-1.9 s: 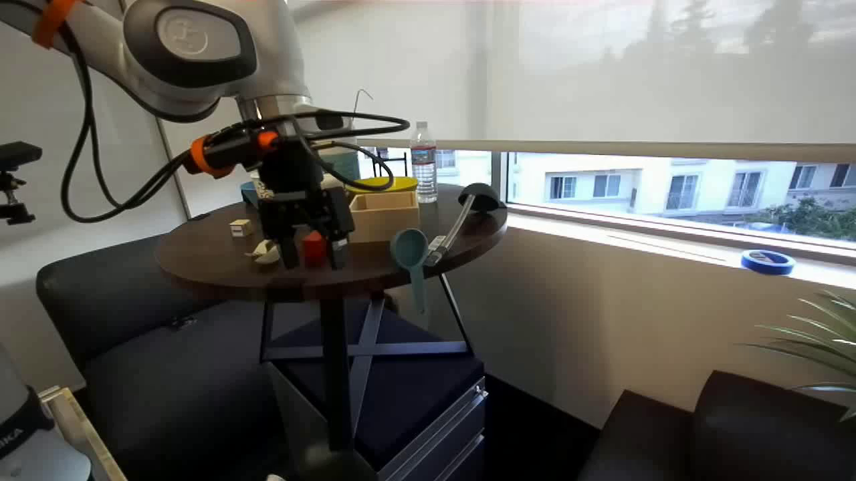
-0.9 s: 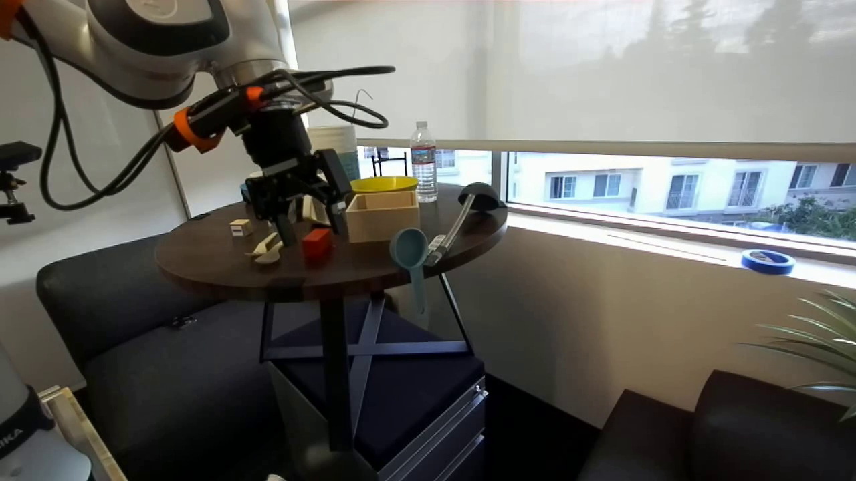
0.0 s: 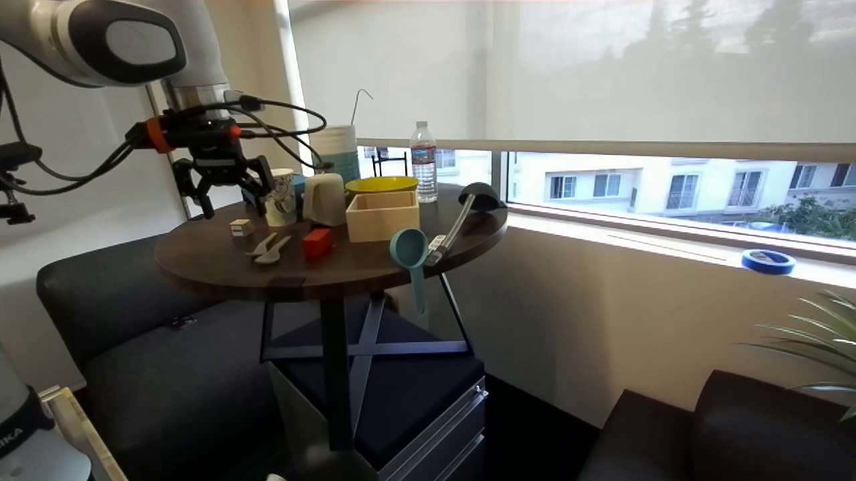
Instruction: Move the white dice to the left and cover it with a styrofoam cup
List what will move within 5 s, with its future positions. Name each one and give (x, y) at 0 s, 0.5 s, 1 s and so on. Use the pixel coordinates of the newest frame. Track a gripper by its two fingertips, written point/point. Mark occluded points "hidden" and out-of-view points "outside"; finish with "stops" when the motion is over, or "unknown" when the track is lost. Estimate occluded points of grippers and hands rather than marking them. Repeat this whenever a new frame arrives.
white dice: (241, 228) (241, 228) (241, 228) (241, 228) (241, 228) (241, 227) (221, 215) (200, 216) (217, 218) stops
gripper: (262, 215)/(214, 217) (258, 221)/(210, 222) (244, 214)/(199, 215) (257, 214)/(217, 214) (261, 228)/(228, 227) (253, 231)/(239, 231) (227, 218)/(212, 218) (210, 220)/(195, 221) (231, 220)/(210, 222) (242, 186)/(201, 190) (264, 146)/(225, 149)

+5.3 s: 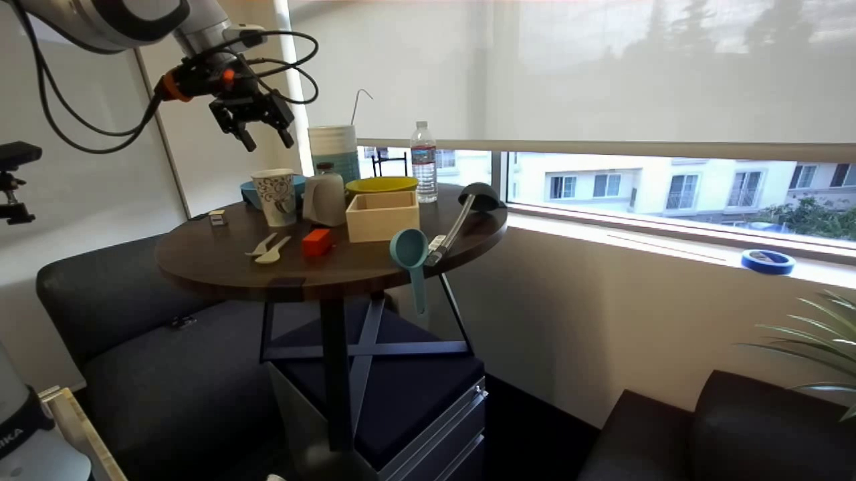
patterned styrofoam cup: (277, 198) (277, 198) (277, 198) (275, 198) (263, 198) (248, 208) (253, 217) stops
gripper: (289, 146)/(254, 149) (284, 175)/(252, 177) (287, 167)/(255, 170) (292, 175)/(260, 177) (285, 188)/(252, 191) (267, 194)/(233, 201) (255, 201)/(220, 210) (255, 172)/(220, 185) (268, 167)/(232, 176) (275, 193)/(240, 195) (291, 201)/(258, 202)

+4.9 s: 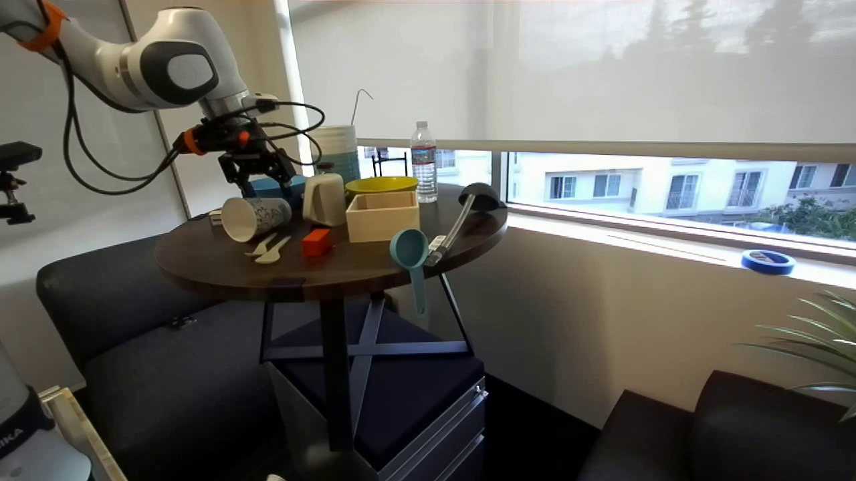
patterned styrofoam cup: (255, 218) (254, 218) (254, 214) (231, 195) (211, 183) (205, 182) (202, 181) (199, 176) (199, 175) (203, 181) (207, 189)
gripper: (287, 196)/(254, 198) (295, 211)/(263, 212) (293, 213)/(270, 213) (271, 189)/(245, 187) (225, 164)/(194, 161) (218, 153)/(187, 149) (228, 160)/(198, 157) (221, 153)/(191, 149) (215, 148)/(184, 145) (219, 162)/(190, 162) (222, 167)/(194, 168)

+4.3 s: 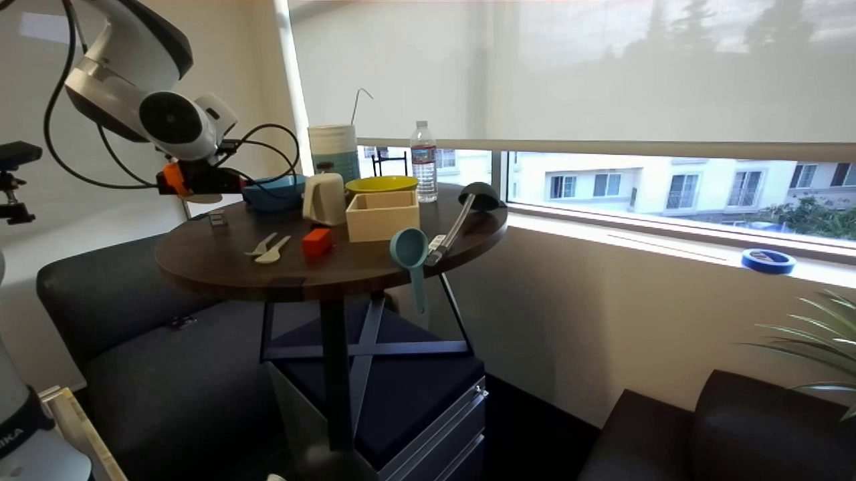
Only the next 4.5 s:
patterned styrofoam cup: (201, 178) (205, 186) (210, 194) (213, 199) stops
gripper: (216, 154)/(186, 153) (222, 167)/(193, 168) (218, 166)/(189, 167) (219, 169)/(189, 170) (229, 171)/(186, 173) (227, 150)/(184, 156) (236, 141)/(192, 144) (230, 151)/(183, 146) (211, 138)/(161, 130) (205, 138)/(154, 129)

